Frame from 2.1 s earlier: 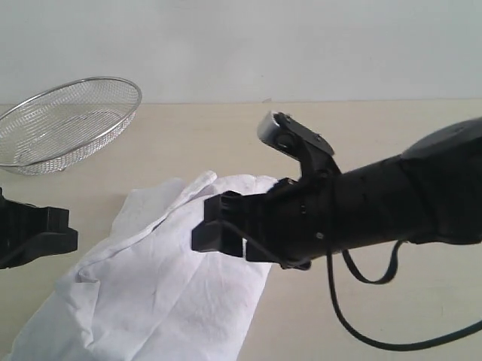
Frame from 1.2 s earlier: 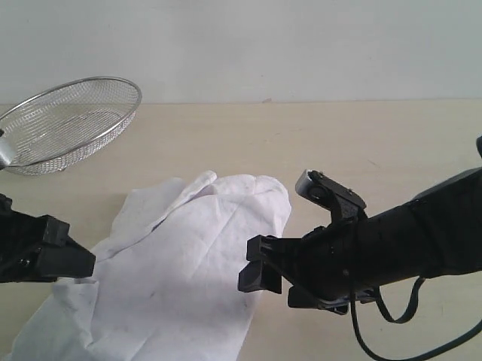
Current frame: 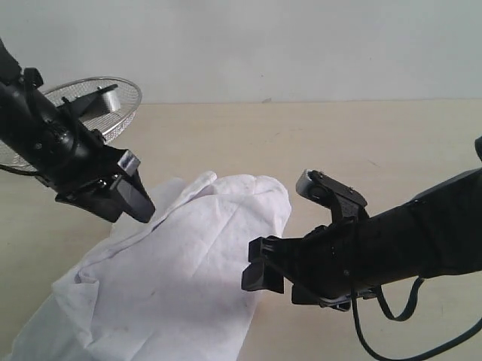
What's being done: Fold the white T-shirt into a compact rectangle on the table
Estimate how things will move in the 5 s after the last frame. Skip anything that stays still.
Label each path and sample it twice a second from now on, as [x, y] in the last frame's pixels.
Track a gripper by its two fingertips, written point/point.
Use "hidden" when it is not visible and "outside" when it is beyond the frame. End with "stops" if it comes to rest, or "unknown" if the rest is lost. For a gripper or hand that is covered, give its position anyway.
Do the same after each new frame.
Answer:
white T-shirt: [164, 277] [164, 277] [163, 275] [161, 274] [155, 275] [142, 281] [122, 284] [118, 286] [118, 286] [118, 286] [125, 287]
robot's left gripper: [119, 217]/[151, 217] [149, 242]/[177, 238] [160, 250]/[176, 247] [175, 230]/[177, 230] [152, 228]/[155, 228] [114, 247]/[117, 246] [72, 279]/[75, 279] [57, 282]/[86, 281] stops
robot's right gripper: [239, 281]/[285, 295] [240, 281]/[285, 294] [241, 281]/[286, 293] [247, 278]/[292, 289] [247, 278]/[292, 289] [245, 279]/[291, 290] [245, 279]/[290, 290] [208, 271]/[251, 284] [180, 276]/[220, 292] [144, 283]/[184, 300] [165, 293]/[167, 294]

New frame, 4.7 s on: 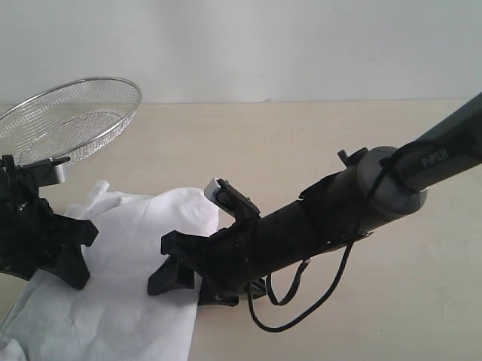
white T-shirt: [117, 287] [131, 288] [144, 289] [152, 290] [158, 288] [188, 270] [240, 224] [285, 189] [318, 169] [344, 157] [354, 155]
robot's left gripper: [57, 285]/[85, 284] [53, 264]/[81, 263] [93, 202]/[113, 198] [71, 235]/[80, 236] [119, 192]/[128, 191] [122, 155]/[131, 155] [78, 130]/[87, 130] [45, 105]/[54, 106] stops
robot's right gripper: [147, 286]/[178, 300] [176, 297]/[178, 297] [203, 294]/[205, 295] [207, 294]/[208, 295] [207, 294]/[209, 295] [241, 255]/[243, 256] [281, 200]/[283, 201] [328, 160]/[330, 160] [361, 135]/[362, 135] [386, 137]/[387, 137] [400, 137]/[401, 138]

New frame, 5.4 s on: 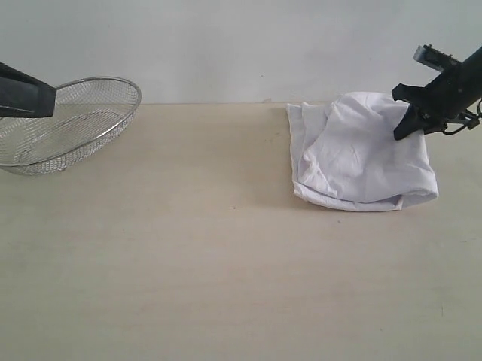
robot's left gripper: [44, 103]/[53, 104] [44, 102]/[53, 104] [44, 102]/[53, 104] [42, 89]/[52, 90] [42, 87]/[52, 88] [47, 82]/[57, 82] [50, 85]/[59, 85] [50, 85]/[59, 85] outside outside outside
robot's right gripper: [397, 137]/[401, 138] [397, 118]/[431, 128] [415, 95]/[422, 98] [408, 95]/[408, 95] [384, 161]/[384, 161] [360, 249]/[360, 249] [360, 295]/[361, 295] stops

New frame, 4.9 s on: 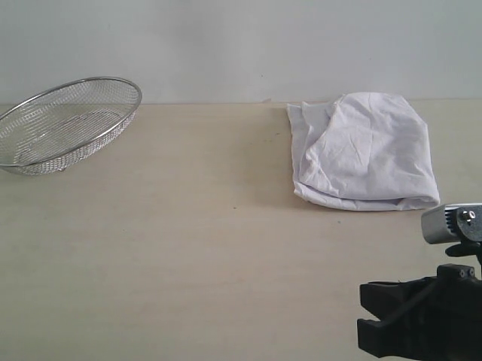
robot's right gripper: [361, 295]/[361, 295] [361, 294]/[361, 294] [361, 293]/[361, 293] [403, 245]/[403, 245] outside outside outside outside stops

